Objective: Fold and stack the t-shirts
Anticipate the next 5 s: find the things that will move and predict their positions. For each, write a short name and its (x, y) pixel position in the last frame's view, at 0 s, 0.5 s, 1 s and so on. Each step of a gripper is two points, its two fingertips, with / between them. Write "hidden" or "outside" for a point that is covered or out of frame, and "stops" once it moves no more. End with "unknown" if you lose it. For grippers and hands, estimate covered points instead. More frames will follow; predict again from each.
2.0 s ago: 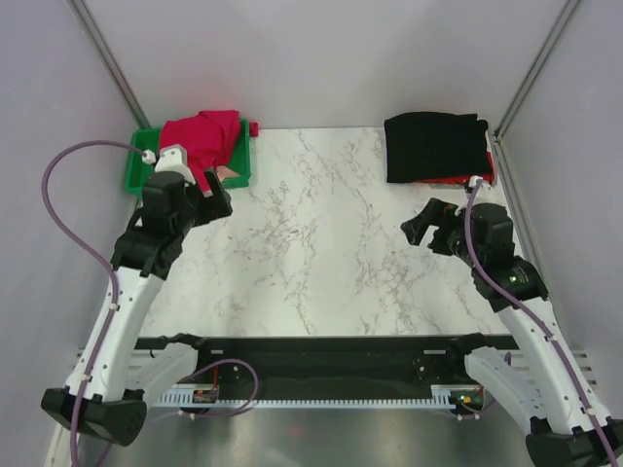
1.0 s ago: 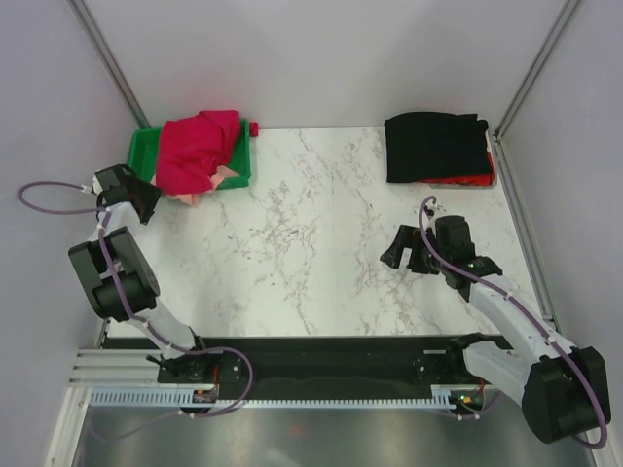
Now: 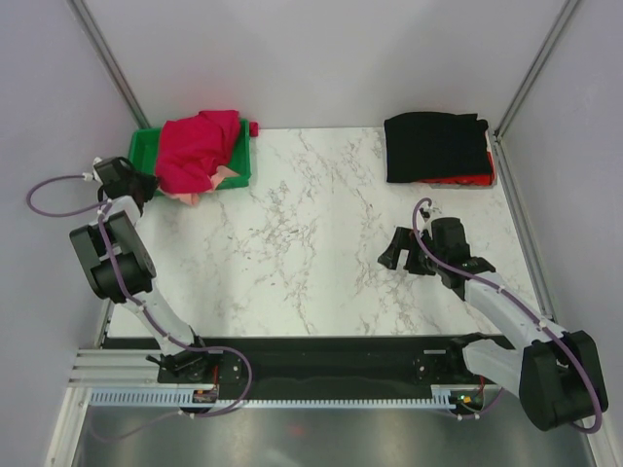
crimson t-shirt: (198, 151) (198, 151) (197, 151) (197, 151) (197, 151) (197, 151) (196, 151) (196, 151) (196, 151) (200, 143) (214, 116)
robot's left gripper: (157, 181)/(158, 178) (159, 173)/(159, 173) (183, 98)/(183, 98) (161, 23)/(174, 5) (166, 155)/(186, 134) (160, 169)/(177, 152) (163, 147)/(163, 147) (157, 152)/(170, 141) (157, 154)/(167, 146) (163, 151)/(163, 151) (183, 75)/(183, 75)
robot's right gripper: (380, 259)/(405, 263) (380, 260)/(406, 264) (380, 258)/(405, 261) (388, 241)/(415, 243) (389, 252)/(416, 254) (385, 256)/(412, 259) stops

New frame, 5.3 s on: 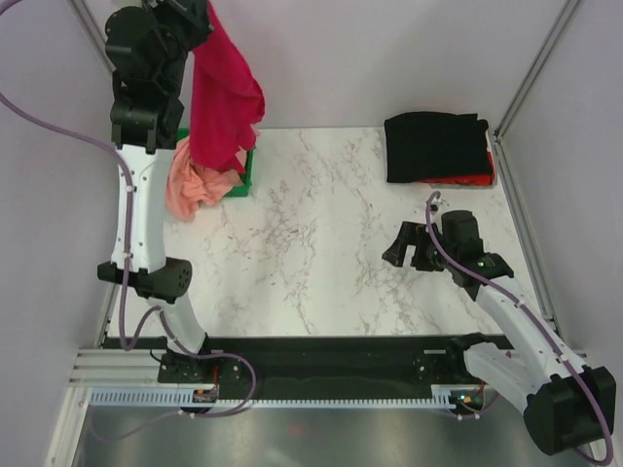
crimson t-shirt: (222, 99) (286, 170) (306, 343) stops
salmon pink t-shirt: (201, 175) (210, 189) (234, 185) (234, 185) (230, 181) (203, 135) (201, 127) (198, 140) stops
robot's left gripper: outside (215, 2)/(215, 2) (238, 222)/(258, 203) (199, 183)/(226, 166) (186, 195)/(204, 177) (172, 80)/(172, 80) (167, 89)/(187, 66) (157, 133)/(180, 106) (156, 225)/(186, 205) (166, 252)/(197, 234) (171, 257)/(201, 240)
robot's right gripper: (384, 255)/(411, 258) (404, 222)/(434, 227) (393, 249)/(422, 256) (368, 273)/(397, 276) (367, 275)/(397, 276) (369, 281)/(398, 282) (369, 283)/(398, 284) (298, 277)/(326, 265) (255, 288)/(276, 269) (252, 276)/(271, 258) (268, 272)/(268, 272)

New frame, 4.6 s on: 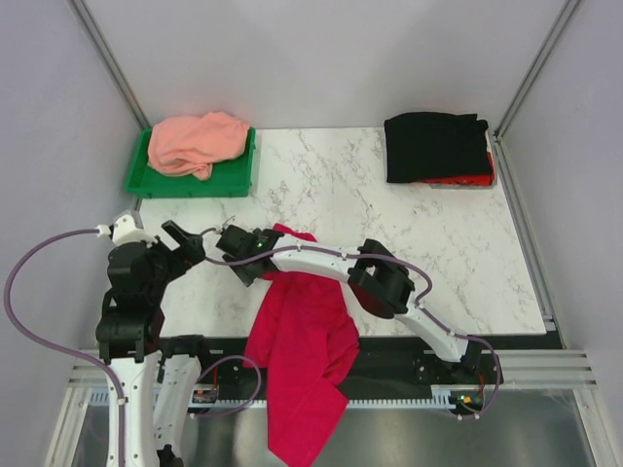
crimson t-shirt: (303, 341) (303, 342) (308, 338) (320, 334) (330, 332) (331, 333) (329, 332) (315, 242) (335, 255) (343, 257) (346, 258)
robot's left gripper: (168, 254)/(199, 236) (171, 257)/(201, 239) (177, 251)/(207, 235) (196, 250)/(222, 238) (274, 275)/(300, 275) (300, 295)/(318, 298) (313, 295)/(313, 295) (244, 222)/(244, 222) (263, 242)/(276, 239) (269, 288)/(285, 288) (268, 292)/(282, 292)
robot's right gripper: (252, 275)/(271, 259) (271, 269)/(271, 269) (374, 169)/(374, 169) (436, 207)/(436, 207) (440, 225)/(440, 225) (438, 242)/(438, 242) (436, 242)/(436, 242) (481, 204)/(481, 204) (482, 217)/(482, 217) (478, 225)/(478, 225) (474, 229)/(474, 229)

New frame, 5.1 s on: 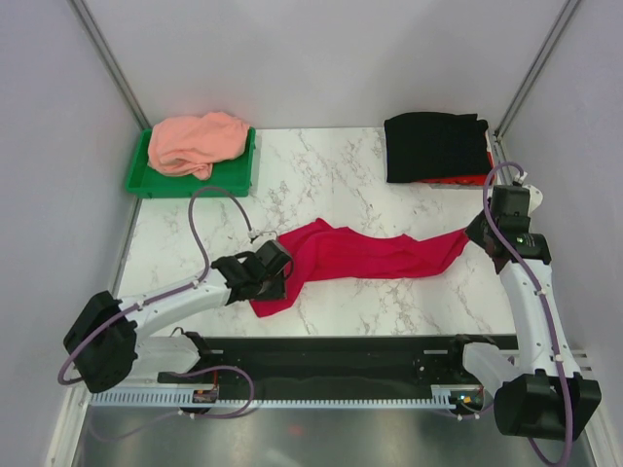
crimson t-shirt: (346, 258) (346, 258) (346, 258) (346, 258) (346, 258) (346, 258) (344, 254) (358, 248) (417, 264) (378, 263) (349, 276)
robot's left gripper: (270, 293)/(284, 292) (272, 294)/(286, 294) (276, 294)/(290, 293) (279, 299)/(280, 299) (274, 299)/(286, 298) (282, 293)/(286, 293) (284, 283)/(284, 283) (240, 148)/(240, 148) (123, 160)/(123, 160) (211, 134)/(211, 134) (220, 198)/(247, 190)
robot's right gripper: (473, 230)/(473, 230) (473, 231)/(473, 231) (473, 230)/(473, 230) (473, 231)/(473, 231) (473, 232)/(473, 232) (472, 233)/(472, 233) (468, 232)/(468, 232) (526, 133)/(526, 133) outside (511, 81)/(511, 81) (429, 154)/(461, 162)

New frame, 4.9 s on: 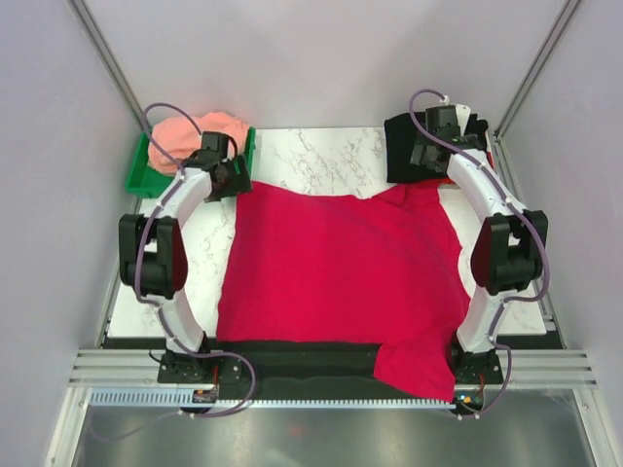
crimson t-shirt: (349, 276) (349, 276) (349, 274) (358, 248) (359, 241) (359, 241) (359, 241) (359, 241) (356, 238) (346, 226) (345, 225)
robot's left gripper: (221, 197)/(248, 190) (226, 209)/(252, 200) (252, 246)/(274, 238) (256, 219)/(276, 210) (246, 217)/(270, 205) (225, 265)/(250, 251) (222, 301)/(241, 284) (237, 277)/(237, 277) (235, 264)/(235, 264) stops
robot's right gripper: (426, 160)/(458, 167) (422, 179)/(452, 191) (413, 231)/(440, 242) (411, 188)/(437, 198) (419, 182)/(448, 193) (439, 238)/(468, 258) (439, 270)/(465, 294) (426, 285)/(453, 306) (407, 276)/(435, 290) (402, 232)/(431, 243) (415, 278)/(438, 289)

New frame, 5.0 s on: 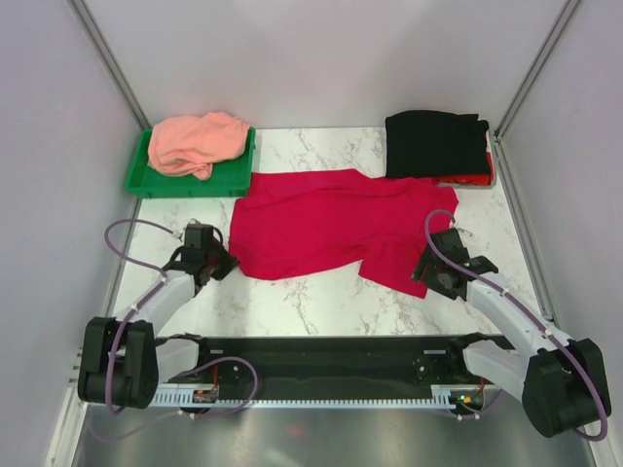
crimson t-shirt: (345, 225) (345, 225) (346, 222) (347, 226) (346, 236) (346, 240) (346, 239) (345, 238) (345, 236) (346, 224) (343, 247)
robot's left gripper: (237, 262)/(237, 262) (237, 263)/(237, 263) (237, 262)/(237, 262) (224, 249)/(224, 249) (219, 263)/(219, 263) (229, 259)/(229, 259) (217, 259)/(242, 243) (225, 284)/(242, 267) (237, 265)/(237, 265) (218, 247)/(218, 247) (225, 291)/(225, 291)
robot's right gripper: (415, 278)/(438, 289) (415, 287)/(430, 294) (418, 286)/(418, 286) (468, 242)/(468, 242) (478, 259)/(478, 259) (449, 238)/(449, 238) (443, 223)/(472, 241) (446, 282)/(460, 301) (452, 280)/(452, 280) (466, 262)/(466, 262) (465, 295)/(465, 295)

